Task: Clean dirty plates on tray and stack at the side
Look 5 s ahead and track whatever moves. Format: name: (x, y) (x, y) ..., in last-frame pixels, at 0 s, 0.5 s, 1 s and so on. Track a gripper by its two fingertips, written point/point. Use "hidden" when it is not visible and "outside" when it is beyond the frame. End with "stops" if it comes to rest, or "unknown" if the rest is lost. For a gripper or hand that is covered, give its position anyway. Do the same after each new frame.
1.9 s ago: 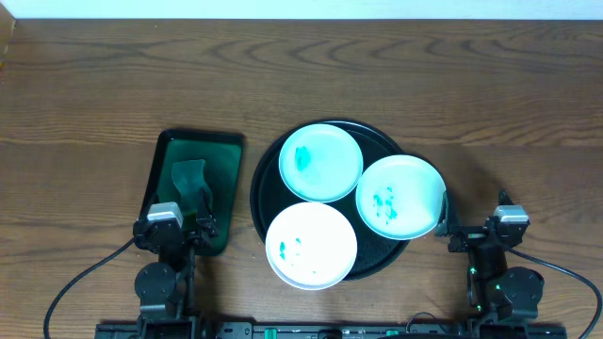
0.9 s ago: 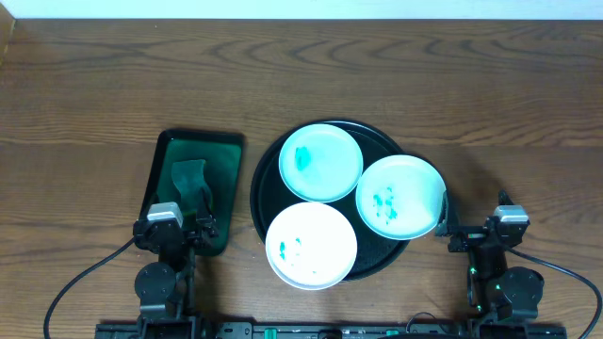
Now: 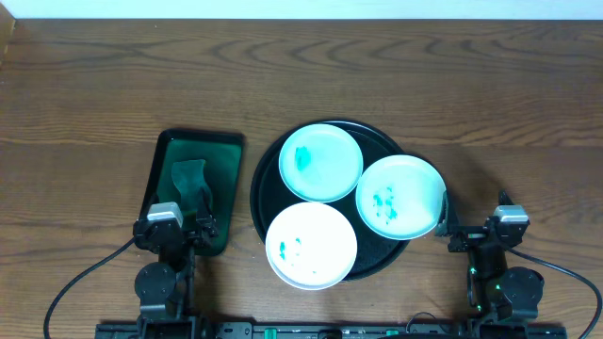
robot's left gripper: (158, 197)/(200, 191) (158, 197)/(200, 191) (158, 197)/(200, 191) (158, 197)/(200, 191) (158, 197)/(200, 191) (158, 197)/(200, 191) (158, 197)/(200, 191) (167, 202)/(208, 196) (173, 209)/(211, 203) (170, 201)/(210, 195) (160, 200)/(203, 193)

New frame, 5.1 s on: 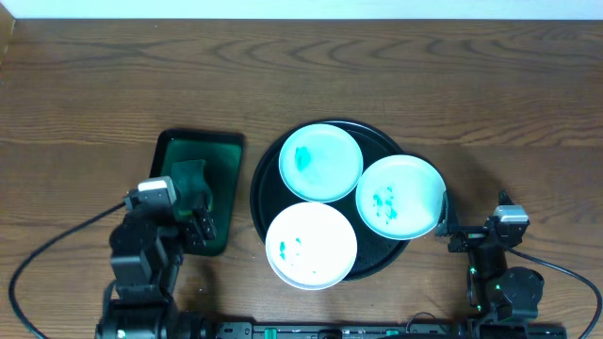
robot's left gripper: (159, 200)/(202, 193) (163, 189)/(207, 182) (170, 207)/(213, 200) (183, 201)/(224, 193) (183, 197)/(224, 189) (184, 194)/(224, 186) (184, 191)/(224, 183) (184, 190)/(224, 182) (184, 190)/(224, 182) (184, 189)/(224, 182) (183, 182)/(223, 175)
robot's right gripper: (445, 192)/(496, 192) (446, 192)/(496, 192) (446, 192)/(496, 192) (446, 192)/(496, 192) (446, 192)/(498, 192) (441, 200)/(493, 197) (446, 190)/(498, 190) (434, 197)/(481, 206) (422, 236)/(467, 252) (410, 224)/(454, 232) (440, 222)/(491, 236)

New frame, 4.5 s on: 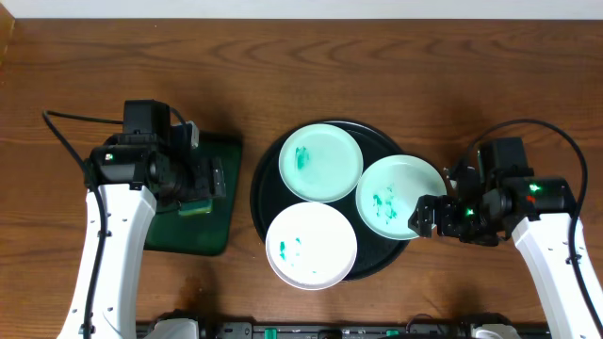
robot's left gripper: (184, 189)/(224, 182) (183, 182)/(223, 175) (178, 178)/(218, 171) (167, 164)/(202, 154) (171, 187)/(202, 177) (181, 190)/(208, 181) (183, 189)/(206, 182) (180, 186)/(210, 177) (177, 179)/(206, 170) (174, 187)/(200, 176) (181, 187)/(200, 179)
robot's right gripper: (410, 224)/(454, 232) (440, 222)/(491, 236) (411, 216)/(456, 225) (409, 224)/(453, 234) (407, 226)/(451, 234) (403, 229)/(445, 236) stops

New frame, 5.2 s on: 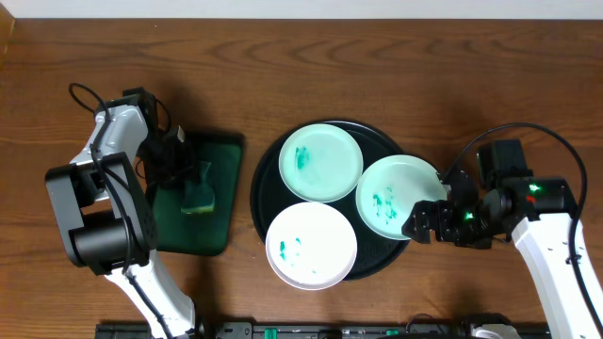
green and yellow sponge: (197, 187) (193, 186) (190, 185) (189, 183) (191, 181) (192, 182) (192, 183) (192, 182) (194, 179) (228, 168) (286, 154)
robot's left gripper: (187, 187)/(199, 182) (194, 189)/(196, 188) (179, 172)/(181, 171) (187, 187)/(190, 186) (187, 177)/(190, 176) (187, 178)/(190, 177) (188, 178)/(190, 177) (188, 178)/(190, 177) (188, 174)/(190, 174) (227, 166)/(230, 166) (292, 138)/(294, 138)
robot's right gripper: (404, 231)/(444, 236) (423, 235)/(425, 236) (423, 235)/(424, 235) (422, 236)/(425, 236) (381, 194)/(410, 192) (345, 140)/(373, 135) (350, 154)/(373, 153) (345, 162)/(357, 160) (353, 161)/(353, 161) stops

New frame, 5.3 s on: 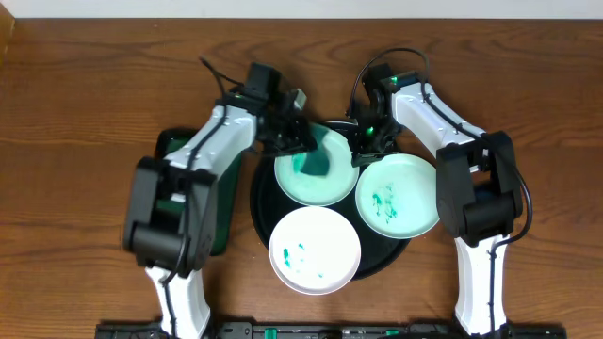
green and yellow sponge: (312, 151) (324, 161) (314, 168) (300, 157) (310, 157) (323, 180) (302, 174) (299, 164) (302, 155) (299, 166) (291, 178)
mint plate with green specks: (400, 196) (400, 198) (401, 196) (401, 197) (401, 197) (401, 198) (401, 198) (398, 205) (393, 215) (399, 210) (400, 210)
white plate with green specks: (315, 250) (315, 251) (321, 257) (320, 256) (319, 256) (319, 257) (319, 257) (308, 249) (294, 240) (305, 252) (309, 256)
robot's left gripper: (315, 148)/(317, 148) (324, 161)/(326, 160) (306, 168)/(308, 167) (286, 150)/(288, 149) (313, 152)/(315, 152) (327, 181)/(330, 180) (294, 173)/(296, 172) (295, 155)/(297, 155) (300, 148)/(302, 148) (292, 165)/(295, 164) (284, 181)/(287, 180)
robot's right gripper: (355, 166)/(355, 166) (356, 168)/(356, 168) (355, 169)/(355, 169) (355, 170)/(355, 170) (356, 171)/(356, 171) (356, 172)/(356, 172) (357, 172)/(357, 172) (359, 177)/(359, 177) stops

